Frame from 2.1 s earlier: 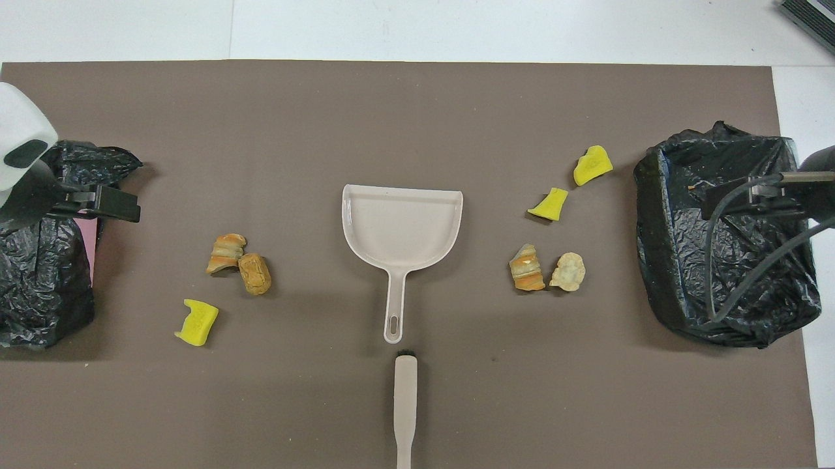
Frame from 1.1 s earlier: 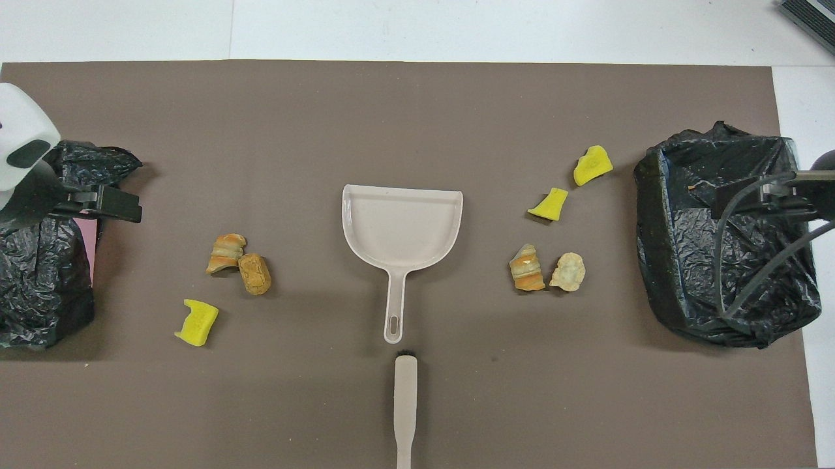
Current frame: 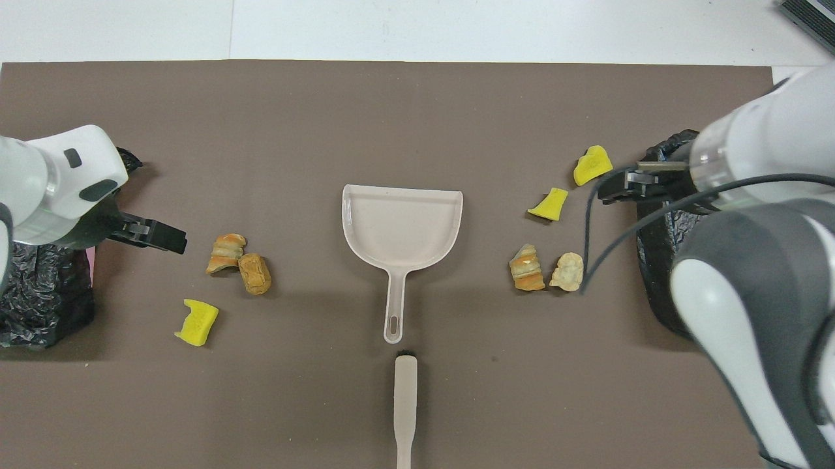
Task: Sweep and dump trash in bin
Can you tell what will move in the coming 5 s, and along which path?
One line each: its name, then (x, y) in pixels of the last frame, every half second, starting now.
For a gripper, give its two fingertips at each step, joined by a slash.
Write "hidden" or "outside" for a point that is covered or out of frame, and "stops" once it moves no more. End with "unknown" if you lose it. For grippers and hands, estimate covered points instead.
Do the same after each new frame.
beige dustpan: (401, 238) (401, 238) (401, 238) (401, 238) (401, 238) (401, 238) (401, 238) (401, 238) (401, 236) (403, 227) (407, 219)
beige hand brush: (404, 427) (404, 427) (404, 427) (404, 427) (404, 427) (404, 427) (399, 426) (364, 413) (302, 380) (252, 356) (205, 331)
robot's left gripper: (176, 243)/(117, 232) (256, 306)/(211, 285) (331, 378)/(291, 352) (418, 453)/(371, 432) outside/(387, 462) outside/(391, 464) (384, 443)/(370, 440) (348, 425)/(334, 423) (298, 417)/(282, 414) (256, 395)/(240, 394) (218, 359)/(202, 362)
robot's right gripper: (680, 201)/(612, 197) (576, 205)/(515, 201) (567, 236)/(504, 236) (505, 241)/(448, 240) (433, 265)/(380, 264) (419, 280)/(370, 282) (416, 290)/(371, 291) (415, 299)/(379, 299) (406, 297)/(390, 297) (422, 286)/(405, 289) (459, 266)/(445, 276)

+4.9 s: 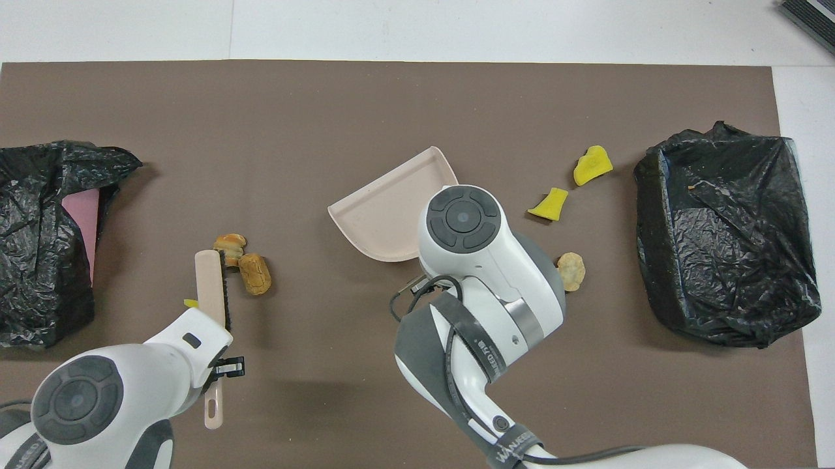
beige dustpan: (407, 218) (406, 225) (411, 234) (418, 240) (425, 246) (431, 255) (434, 258) stops
beige hand brush: (211, 332) (168, 325) (157, 359) (187, 329) (219, 298) (277, 297) (310, 295) (356, 267) (274, 229) (239, 236) (312, 257)
small striped croissant: (226, 253) (226, 253) (226, 253) (238, 242) (250, 231) (277, 217) (285, 215) (286, 215) (286, 215) (287, 215) (364, 230)
brown oval nugget: (254, 274) (254, 274) (254, 274) (265, 264) (276, 255) (309, 233) (333, 222) (374, 194) stops
L-shaped yellow scrap: (197, 322) (197, 322) (197, 322) (224, 298) (251, 274) (307, 270) (340, 267) (385, 257) (361, 267) stops
robot's left gripper: (222, 363)/(206, 365) (176, 357)/(160, 360) (168, 388)/(152, 393) (221, 343)/(207, 348) (241, 321)/(227, 324) (290, 326)/(277, 328) (369, 322)/(355, 323) (370, 298)/(357, 299) (280, 259)/(266, 261) (251, 273)/(237, 272) (357, 315)/(344, 313)
robot's right gripper: (454, 269)/(440, 279) (471, 259)/(462, 272) (481, 253)/(475, 269) (491, 248)/(488, 264) (499, 245)/(497, 262) (499, 251)/(498, 267) stops

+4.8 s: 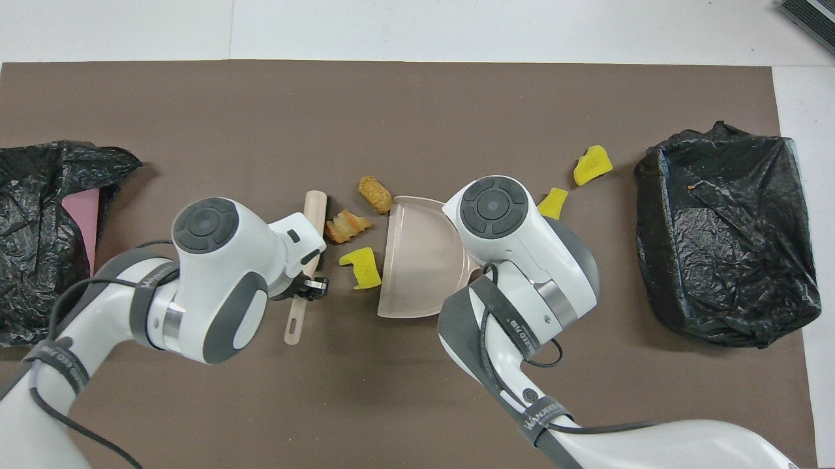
beige dustpan: (436, 259) (436, 259) (436, 259) (436, 259) (436, 259) (436, 259) (436, 259) (442, 255) (454, 240) (485, 224) (670, 216)
beige hand brush: (307, 263) (318, 248) (330, 234) (326, 221) (344, 244) (383, 289) (381, 283) (354, 270) (344, 302) (351, 331) (369, 356)
small striped croissant: (347, 227) (385, 234) (423, 242) (424, 242) (426, 244) (452, 259) (454, 260) (456, 255) (472, 241) (505, 226) (690, 217)
brown oval nugget: (374, 194) (374, 194) (374, 194) (374, 194) (388, 221) (424, 263) (425, 263) (428, 257) (442, 243) (474, 229) (657, 222)
L-shaped yellow scrap: (361, 267) (372, 261) (383, 255) (384, 255) (386, 267) (415, 297) (420, 294) (424, 288) (438, 275) (472, 262) (655, 259)
robot's left gripper: (303, 290)/(290, 289) (381, 319)/(367, 316) (333, 267)/(319, 265) (319, 248)/(306, 244) (316, 269)/(305, 261) (377, 321)/(365, 316) (372, 305)/(358, 304) (365, 296)/(351, 300) (359, 330)/(345, 334) (374, 376)/(360, 380) (388, 392)/(374, 395)
robot's right gripper: (502, 254)/(501, 270) (502, 255)/(501, 271) (502, 255)/(501, 271) (503, 254)/(502, 270) (503, 254)/(502, 270) (504, 254)/(503, 270) (504, 254)/(503, 270) (507, 249)/(506, 265) (524, 237)/(523, 254) (617, 205)/(616, 223) (793, 206)/(792, 226)

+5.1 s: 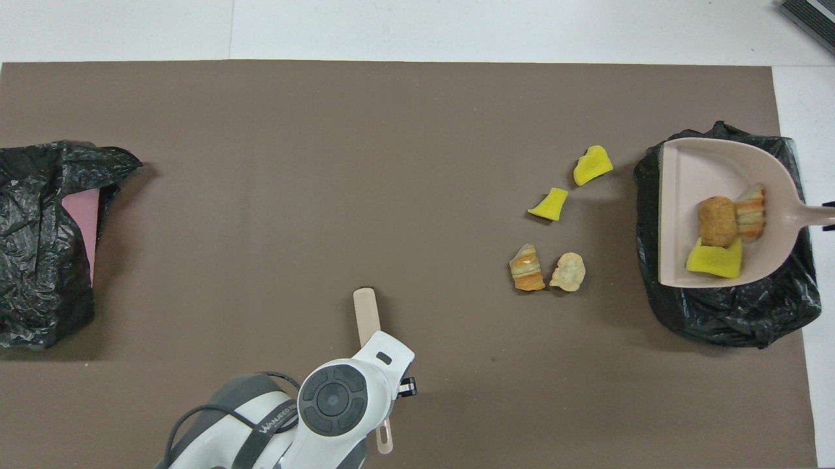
beige dustpan: (731, 214) (775, 232) (790, 233) (795, 233) (817, 222) (765, 183) (673, 138) (581, 110) (492, 111) (421, 132) (384, 158)
small striped croissant: (750, 215) (793, 226) (738, 230) (721, 231) (708, 236) (705, 237) hidden (705, 237) stops
brown oval nugget: (716, 220) (758, 238) (711, 253) (701, 255) stops
L-shaped yellow scrap: (715, 258) (766, 273) (753, 276) (743, 278) (744, 276) hidden (745, 275) stops
robot's left gripper: (392, 389)/(369, 394) (381, 326)/(333, 345) (320, 263)/(271, 281) (238, 229)/(181, 234) (175, 210)/(110, 214) (146, 201)/(78, 207) (143, 200)/(75, 206) (119, 199)/(48, 201) (125, 200)/(53, 200) (122, 199)/(50, 200) (117, 199)/(45, 201)
robot's right gripper: (828, 206)/(828, 225) outside outside outside outside outside (771, 123)/(767, 146) (653, 141)/(640, 157) (534, 165)/(517, 173) (425, 199)/(408, 200) (387, 224)/(370, 224)

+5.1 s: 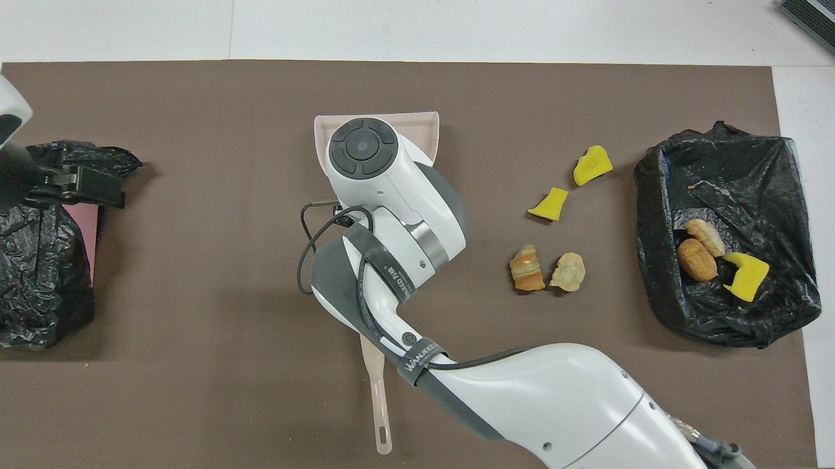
beige dustpan: (377, 165) (374, 184) (374, 185) (374, 185) (374, 185) (374, 185) (374, 185) (377, 183) (371, 177) (358, 170) (333, 190)
beige hand brush: (374, 363) (374, 363) (374, 363) (374, 363) (374, 363) (374, 363) (374, 363) (399, 351) (459, 338) (532, 328) (596, 324)
robot's left gripper: (117, 199)/(45, 201) (115, 200)/(44, 202) (138, 201)/(68, 200) (238, 194)/(178, 184) (345, 206)/(292, 198) (389, 238)/(341, 233) (379, 238)/(358, 236) (378, 238)/(359, 236) (368, 230)/(352, 228) (305, 237)/(290, 228) (269, 252)/(259, 238)
robot's right gripper: (387, 225)/(371, 226) (389, 236)/(357, 236) (394, 258)/(350, 260) (380, 345)/(336, 353) (401, 402)/(360, 411) (396, 419)/(360, 427) (394, 411)/(370, 416) (397, 402)/(383, 403) (473, 397)/(458, 396) (560, 379)/(545, 376) (593, 371)/(579, 365)

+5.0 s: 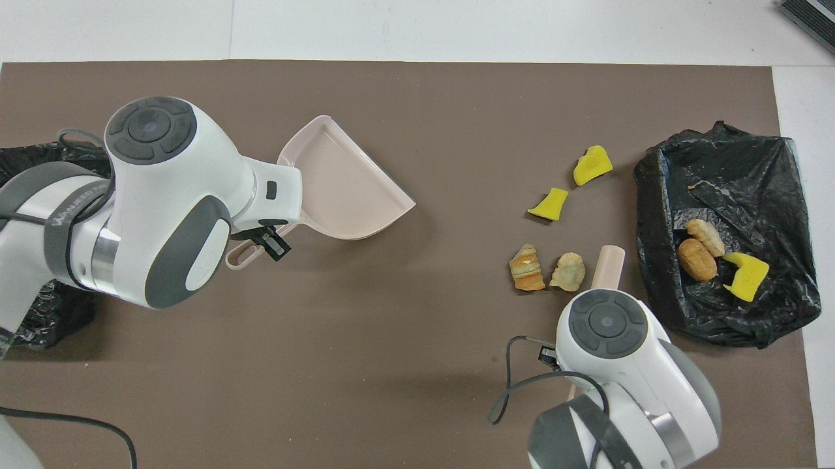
beige dustpan: (333, 190) (342, 225) (365, 249) (388, 273) (389, 273) stops
beige hand brush: (596, 324) (594, 318) (539, 316) (483, 314) (462, 312) (518, 266) (564, 227) hidden hidden hidden hidden
striped pastry chunk: (526, 268) (526, 268) (485, 261) (443, 254) (405, 253) (405, 250) (403, 246) (402, 244) (401, 245) (398, 249) (389, 252)
pale pastry piece: (568, 272) (568, 272) (517, 269) (465, 265) (416, 277) (419, 273) (419, 268) (420, 264) (419, 264) (418, 268) (412, 269)
small yellow wedge scrap: (549, 205) (549, 205) (549, 205) (549, 205) (549, 205) (549, 205) (549, 205) (549, 205) (528, 219) (483, 251) (444, 278)
rounded yellow scrap: (592, 164) (592, 164) (592, 164) (592, 164) (592, 164) (592, 164) (592, 164) (592, 164) (555, 183) (474, 224) (427, 242)
robot's left gripper: (269, 252)/(259, 238) (291, 272)/(287, 255) (317, 286)/(315, 270) (319, 289)/(317, 273) (320, 289)/(318, 273) (322, 289)/(319, 273) (327, 294)/(322, 278) (329, 298)/(324, 283) (329, 307)/(323, 292) stops
robot's right gripper: (593, 371)/(579, 365) (556, 363)/(543, 358) (512, 350)/(499, 345) (486, 362)/(473, 360) (475, 365)/(462, 368) (550, 300)/(536, 304) (626, 230)/(612, 233) (651, 217)/(636, 219) (610, 250)/(596, 251) (526, 308)/(513, 310) (489, 334)/(476, 337)

